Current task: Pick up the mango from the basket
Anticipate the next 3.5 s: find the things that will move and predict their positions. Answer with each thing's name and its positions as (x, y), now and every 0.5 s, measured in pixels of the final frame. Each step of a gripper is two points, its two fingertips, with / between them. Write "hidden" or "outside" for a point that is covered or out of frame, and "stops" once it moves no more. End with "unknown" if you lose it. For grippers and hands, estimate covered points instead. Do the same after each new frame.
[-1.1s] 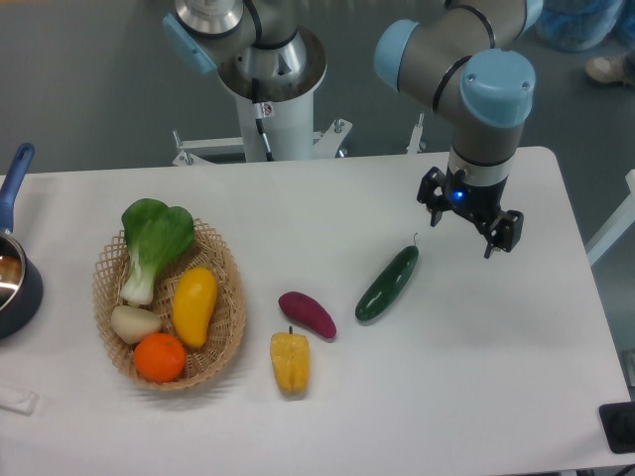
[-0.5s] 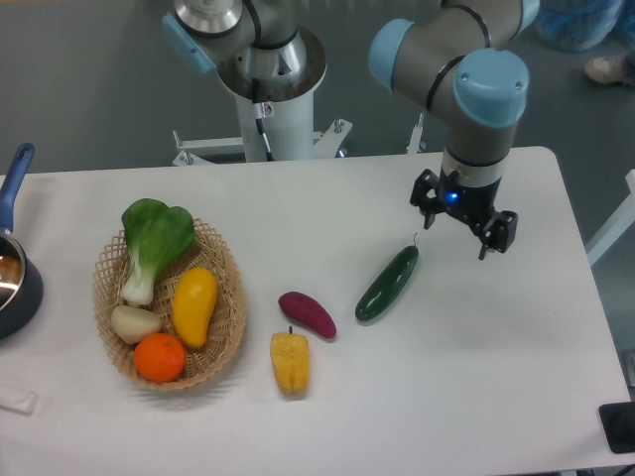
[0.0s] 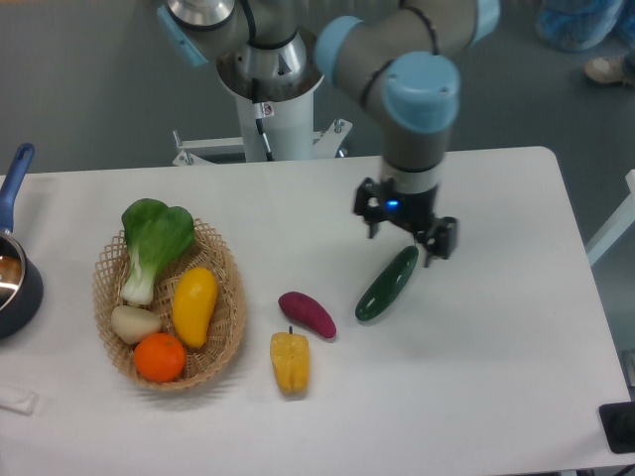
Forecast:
yellow mango: (195, 306) (195, 306) (195, 306) (195, 306) (194, 306) (192, 306) (199, 305) (269, 301)
gripper: (430, 258)/(378, 234) (351, 270)/(301, 247) (269, 292)/(216, 278) (239, 306)/(187, 295) (229, 310)/(178, 300) (208, 309)/(191, 306) (203, 304)/(195, 303) (280, 304)/(270, 302)

